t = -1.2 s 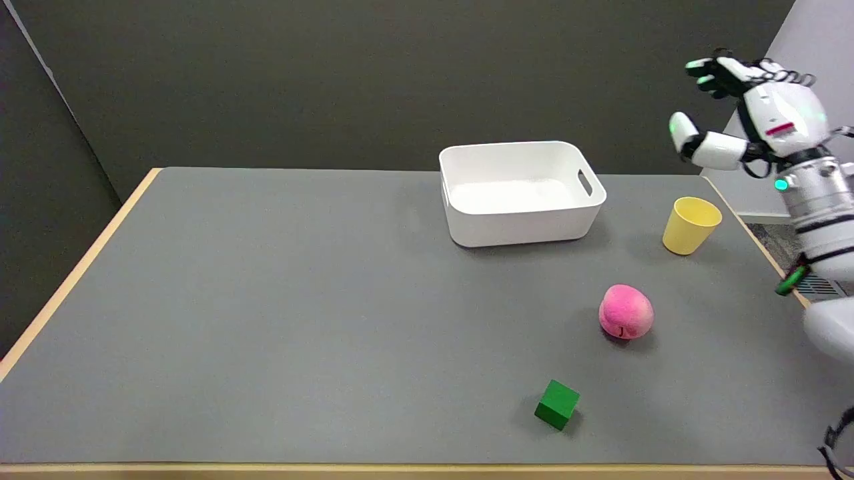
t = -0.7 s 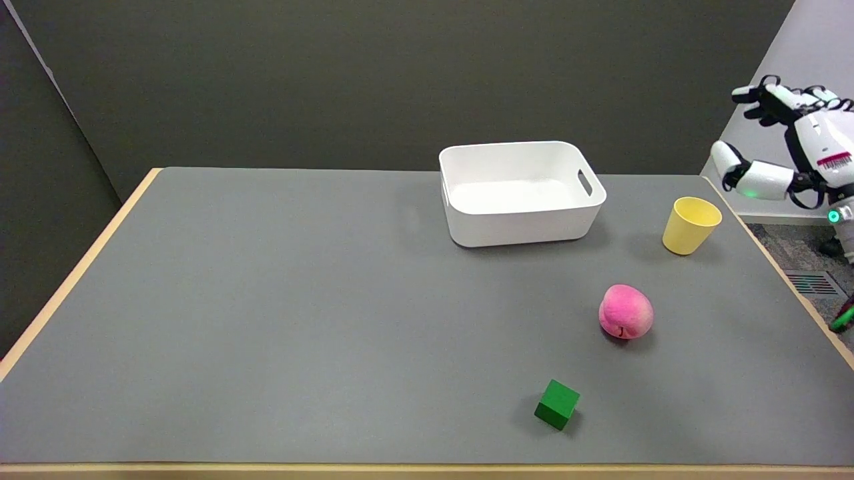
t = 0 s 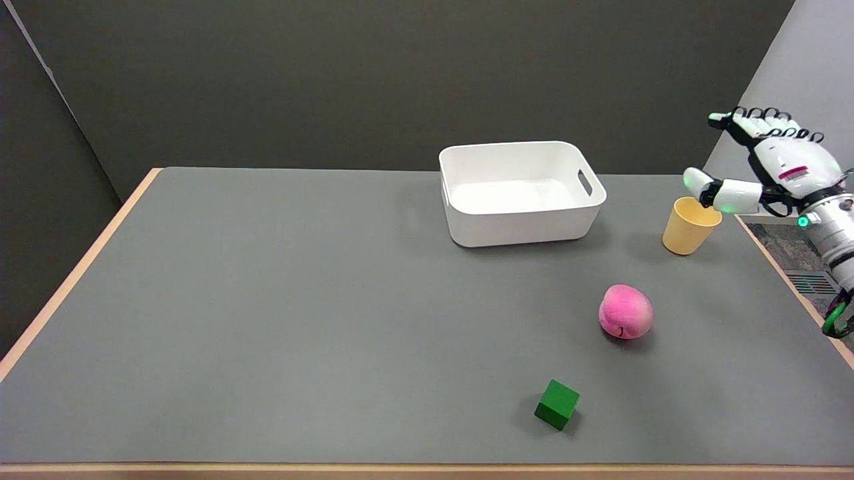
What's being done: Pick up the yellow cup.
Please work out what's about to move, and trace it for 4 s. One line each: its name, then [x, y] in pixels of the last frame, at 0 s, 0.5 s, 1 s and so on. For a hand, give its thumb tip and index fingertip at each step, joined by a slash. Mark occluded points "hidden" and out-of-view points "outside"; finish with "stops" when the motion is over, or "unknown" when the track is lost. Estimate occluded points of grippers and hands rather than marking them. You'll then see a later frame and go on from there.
yellow cup: [691, 225] [691, 225] [691, 225] [691, 225] [691, 225] [690, 229] [686, 207] [681, 178] [676, 150]
white five-fingered robot hand: [689, 175]/[710, 119] [682, 205]/[702, 161] [674, 204]/[697, 165] [671, 216]/[694, 184] [664, 222]/[686, 189] [662, 232]/[669, 196] [656, 217]/[662, 178] [649, 194]/[660, 153] [642, 171]/[657, 129]

